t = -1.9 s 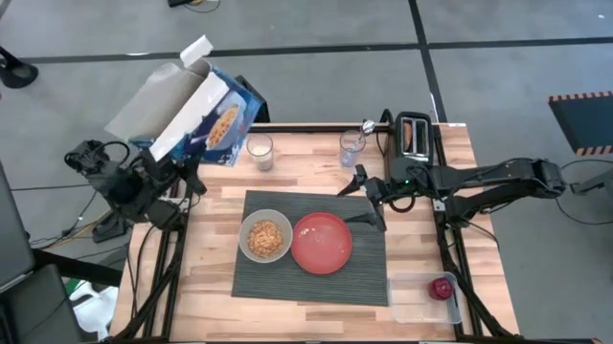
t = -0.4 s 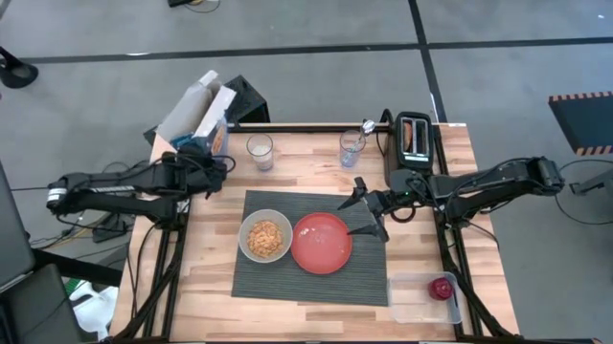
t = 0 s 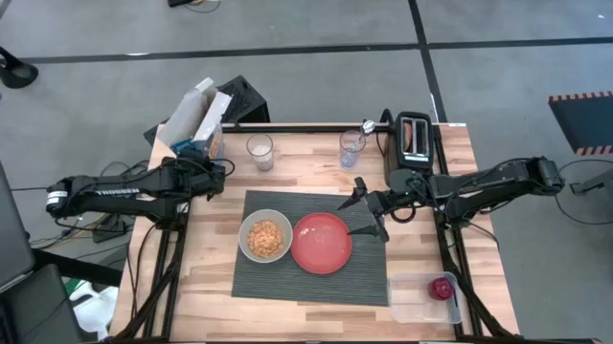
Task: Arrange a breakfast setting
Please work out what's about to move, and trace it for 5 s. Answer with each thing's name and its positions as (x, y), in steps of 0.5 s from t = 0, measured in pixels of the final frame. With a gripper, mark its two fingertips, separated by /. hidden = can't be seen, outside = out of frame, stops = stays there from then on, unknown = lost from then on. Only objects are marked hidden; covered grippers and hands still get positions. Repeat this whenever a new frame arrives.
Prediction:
robot's left gripper: (196, 155)/(207, 157) (197, 157)/(212, 161) (197, 159)/(217, 165) (199, 173)/(219, 181) (206, 190)/(223, 201) (219, 209)/(230, 223) (243, 213)/(248, 232) (273, 227)/(272, 253) (298, 243)/(297, 271) (302, 264)/(298, 291) (299, 267)/(296, 294)
robot's right gripper: (346, 234)/(337, 209) (346, 233)/(336, 208) (345, 232)/(336, 208) (345, 232)/(336, 207) (345, 232)/(336, 207) (345, 232)/(336, 207) (345, 231)/(336, 208) (347, 245)/(339, 220) (360, 262)/(355, 237) (378, 272)/(378, 248) (377, 262)/(379, 239)

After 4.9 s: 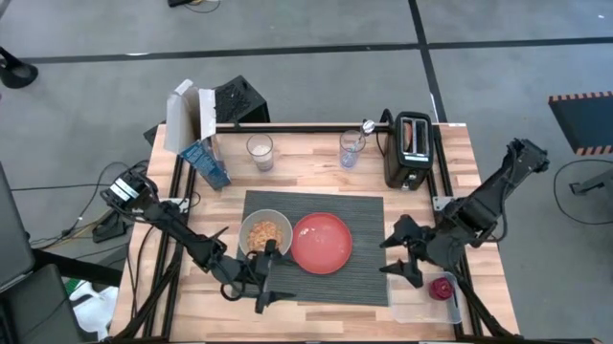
robot's left gripper: (299, 267)/(296, 295) (298, 264)/(297, 291) (302, 246)/(304, 272) (311, 229)/(312, 254) (311, 218)/(313, 243) stops
robot's right gripper: (379, 269)/(380, 246) (375, 218)/(385, 199) (384, 168)/(397, 155) (398, 142)/(414, 133) (406, 132)/(418, 127) (405, 132)/(414, 128) (405, 128)/(414, 125) (403, 133)/(411, 129) (407, 132)/(416, 128) stops

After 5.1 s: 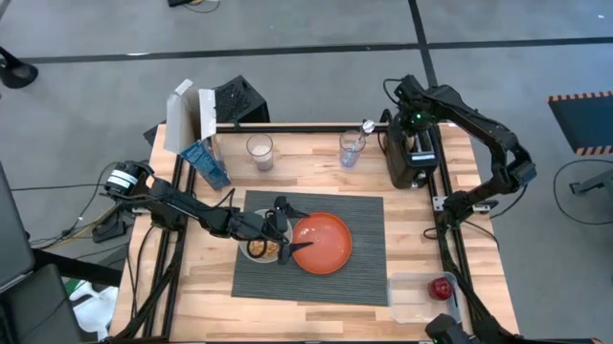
bagel half: (409, 136) (402, 134) (396, 133) (389, 132) (359, 175) (329, 218) (318, 241) (320, 246) (317, 245) (320, 246) (323, 247)
robot's left gripper: (310, 217)/(313, 242) (310, 217)/(312, 242) (310, 217)/(312, 242) (310, 217)/(312, 242) (306, 220)/(308, 246) (295, 225)/(293, 252) stops
robot's right gripper: (409, 133)/(413, 131) (410, 123)/(414, 122) (409, 114)/(413, 112) (396, 127)/(399, 124) (362, 175)/(364, 172) (335, 211)/(336, 208) (323, 232)/(323, 229) (324, 235)/(325, 232) (325, 233)/(326, 230) (326, 236)/(328, 230) (334, 238)/(336, 227)

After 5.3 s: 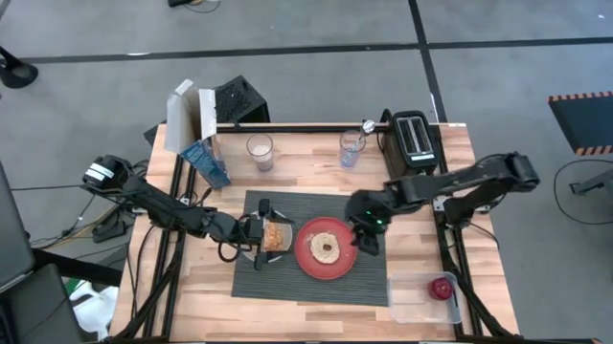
robot's right gripper: (352, 246)/(353, 233) (384, 267)/(387, 255) (418, 292)/(425, 281) (437, 297)/(448, 284) (436, 293)/(452, 273) (436, 298)/(452, 278) (434, 300)/(450, 279) (437, 299)/(448, 282) (434, 297)/(444, 278) (413, 277)/(420, 256) (385, 241)/(391, 220)

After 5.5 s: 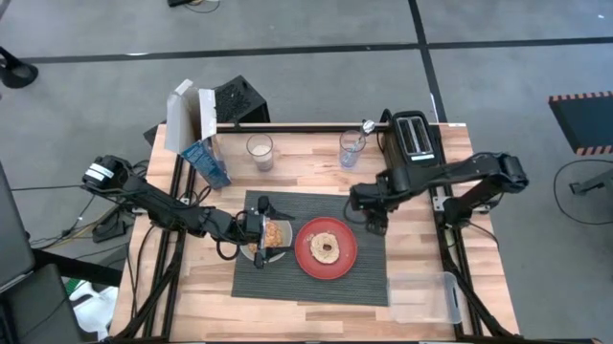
robot's right gripper: (376, 217)/(382, 199) (377, 213)/(383, 195) (377, 211)/(385, 194) (377, 211)/(384, 195) (375, 211)/(383, 195) (375, 212)/(383, 197) (374, 217)/(382, 200) (370, 218)/(378, 199) (376, 220)/(384, 200) (380, 216)/(389, 197) (370, 192)/(381, 174)

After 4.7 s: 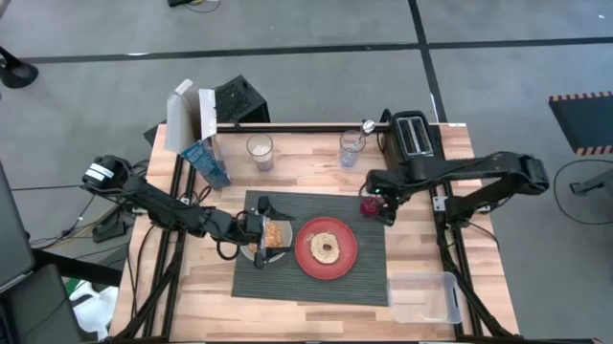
clear bluish glass: (351, 149) (351, 149) (351, 149) (351, 149) (351, 149) (351, 149) (357, 142) (365, 133) (360, 137) stops
metal spoon with pale handle: (359, 140) (359, 140) (359, 140) (359, 140) (359, 140) (359, 140) (360, 137) (363, 131) (359, 130) (341, 151) (327, 168)
robot's left gripper: (295, 220)/(294, 247) (295, 215)/(296, 242) (295, 207)/(298, 232) (298, 189)/(304, 215) (299, 187)/(304, 212) (299, 187)/(304, 212) (299, 186)/(304, 212) (299, 186)/(305, 211) (295, 177)/(305, 200) (295, 165)/(307, 188) (314, 164)/(328, 184)
robot's right gripper: (380, 212)/(389, 193) (368, 174)/(380, 157) (367, 143)/(379, 131) (367, 136)/(379, 125) (356, 134)/(367, 124) (360, 132)/(367, 125) (363, 129)/(363, 128) (361, 128)/(362, 127) (361, 125)/(362, 124) (347, 152)/(347, 150) (332, 173)/(332, 170)

